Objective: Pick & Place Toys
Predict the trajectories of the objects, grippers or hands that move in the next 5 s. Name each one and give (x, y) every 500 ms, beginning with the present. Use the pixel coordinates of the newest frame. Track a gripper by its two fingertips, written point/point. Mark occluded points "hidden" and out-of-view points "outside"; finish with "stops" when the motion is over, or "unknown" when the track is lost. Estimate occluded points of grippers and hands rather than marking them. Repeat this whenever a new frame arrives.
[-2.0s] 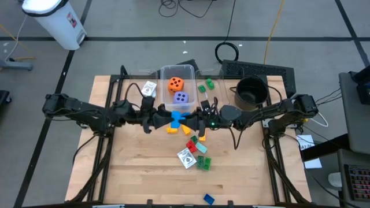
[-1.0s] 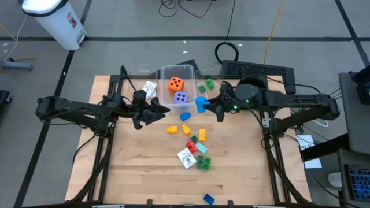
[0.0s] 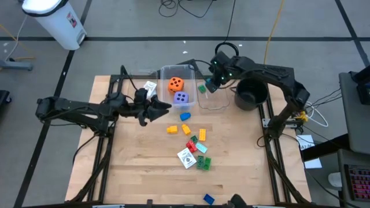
light blue toy block: (210, 86) (209, 87) (206, 91) (206, 97) (207, 98) (206, 97) stops
robot's left gripper: (172, 106)/(169, 111) (171, 96)/(169, 100) (171, 95)/(170, 99) (172, 96)/(171, 99) (172, 96)/(171, 100) (172, 96)/(171, 100) (172, 96)/(171, 100) (172, 96)/(171, 99) (173, 105)/(172, 107) (171, 127)/(168, 132) (169, 137)/(167, 143)
robot's right gripper: (211, 85)/(214, 83) (209, 86)/(212, 83) (206, 91)/(209, 88) (208, 97)/(210, 94) (207, 98)/(210, 95) (204, 97)/(208, 94) (202, 96)/(207, 92) (203, 88)/(208, 83) (202, 87)/(207, 85) (192, 123)/(194, 116) (195, 163)/(193, 154)

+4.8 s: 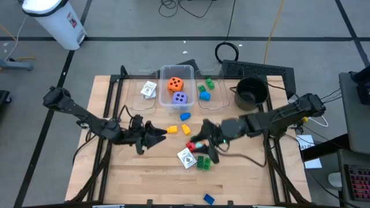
bright green toy block: (207, 164) (207, 164) (207, 164) (207, 164) (207, 163) (205, 161) (205, 157) (202, 151) (200, 145) (198, 140) (197, 135)
robot's left gripper: (168, 133)/(166, 138) (181, 154)/(179, 159) (199, 167)/(201, 175) (200, 163)/(203, 171) (200, 153)/(201, 162) (199, 151)/(199, 160) (198, 151)/(199, 160) (190, 144)/(190, 154) (185, 123)/(185, 135) (190, 123)/(189, 136) (194, 125)/(194, 138)
robot's right gripper: (191, 150)/(190, 142) (205, 182)/(202, 173) (213, 186)/(211, 178) (213, 179)/(212, 171) (208, 177)/(209, 169) (205, 171)/(207, 164) (206, 163)/(206, 163) (203, 157)/(203, 157) (213, 141)/(213, 141) (206, 137)/(206, 137) (203, 137)/(203, 137)

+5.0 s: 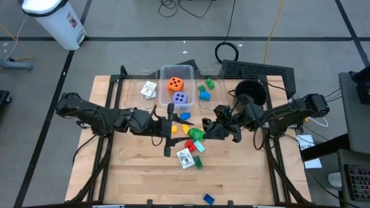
bright green toy block: (197, 135) (197, 135) (198, 135) (197, 134) (192, 131) (185, 130) (179, 129) (185, 128) (190, 126) (191, 125) (191, 123)
robot's left gripper: (194, 125)/(194, 138) (194, 127)/(193, 139) (195, 131)/(194, 137) (195, 131)/(194, 137) (193, 130)/(193, 136) (181, 125)/(181, 131) (175, 123)/(175, 127) (182, 127)/(183, 131) (189, 122)/(189, 126) stops
robot's right gripper: (203, 137)/(203, 137) (203, 137)/(203, 137) (203, 137)/(203, 137) (203, 136)/(202, 136) (205, 135)/(199, 133) (203, 126)/(196, 124) (190, 123)/(188, 117) (192, 123)/(192, 116) (189, 127)/(190, 119) (191, 127)/(192, 120) (191, 126)/(192, 121)

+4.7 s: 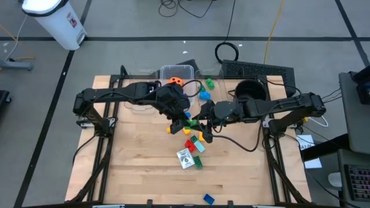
bright green toy block: (191, 124) (191, 123) (191, 121) (196, 113) (205, 100) (213, 88) (212, 92) (213, 95) stops
robot's left gripper: (189, 121)/(190, 125) (189, 121)/(189, 125) (188, 112)/(190, 122) (184, 93)/(186, 104) (186, 94)/(185, 106) (194, 108)/(193, 119) (196, 109)/(195, 119) (196, 109)/(195, 117) (196, 107)/(195, 116) (196, 110)/(195, 118) (187, 123)/(186, 131)
robot's right gripper: (191, 127)/(192, 120) (191, 126)/(192, 121) (191, 125)/(192, 121) (194, 108)/(196, 104) (204, 91)/(207, 88) (212, 90)/(216, 88) (213, 90)/(217, 88) (212, 93)/(216, 91) (213, 92)/(217, 90) (213, 87)/(218, 84) (213, 86)/(217, 83)

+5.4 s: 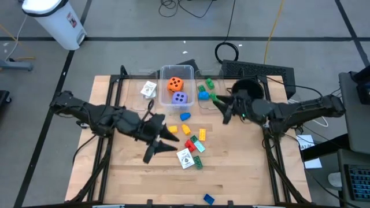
yellow toy block: (172, 129) (172, 129) (172, 129) (172, 129) (172, 129) hidden (172, 129) (173, 129) (174, 128) (175, 127) (181, 119)
robot's left gripper: (181, 141)/(179, 149) (185, 149)/(183, 154) (189, 154)/(188, 158) (183, 161)/(186, 165) (182, 146)/(185, 150) (163, 130)/(166, 136) (166, 124)/(168, 135) (167, 125)/(168, 135) (171, 125)/(173, 134) (172, 126)/(174, 135) (180, 123)/(182, 127)
robot's right gripper: (213, 101)/(216, 97) (210, 131)/(212, 125) (208, 161)/(208, 153) (210, 166)/(209, 158) (208, 163)/(208, 155) (203, 150)/(204, 143) (198, 133)/(200, 127) (197, 129)/(200, 124) (197, 123)/(200, 118) stops

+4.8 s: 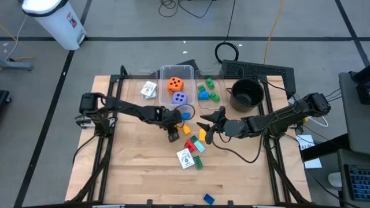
yellow toy block: (179, 124) (184, 110) (189, 100) (191, 107) (192, 113) (192, 118) (195, 121) (198, 123) (198, 120) (200, 115) (205, 105)
robot's left gripper: (176, 127)/(177, 130) (186, 110)/(187, 115) (193, 96)/(192, 101) (196, 99)/(194, 104) (198, 110)/(196, 113) (195, 118)/(194, 120) (199, 122)/(198, 123) (202, 122)/(201, 122) (202, 121)/(201, 121) (203, 117)/(201, 118) (200, 87)/(195, 88)
robot's right gripper: (197, 122)/(200, 117) (201, 117)/(204, 112) (199, 118)/(199, 112) (198, 109)/(199, 100) (200, 112)/(202, 102) (202, 122)/(202, 111) (201, 124)/(200, 114) (200, 127)/(200, 117) (200, 124)/(200, 121) (200, 122)/(200, 122) (204, 114)/(204, 114)

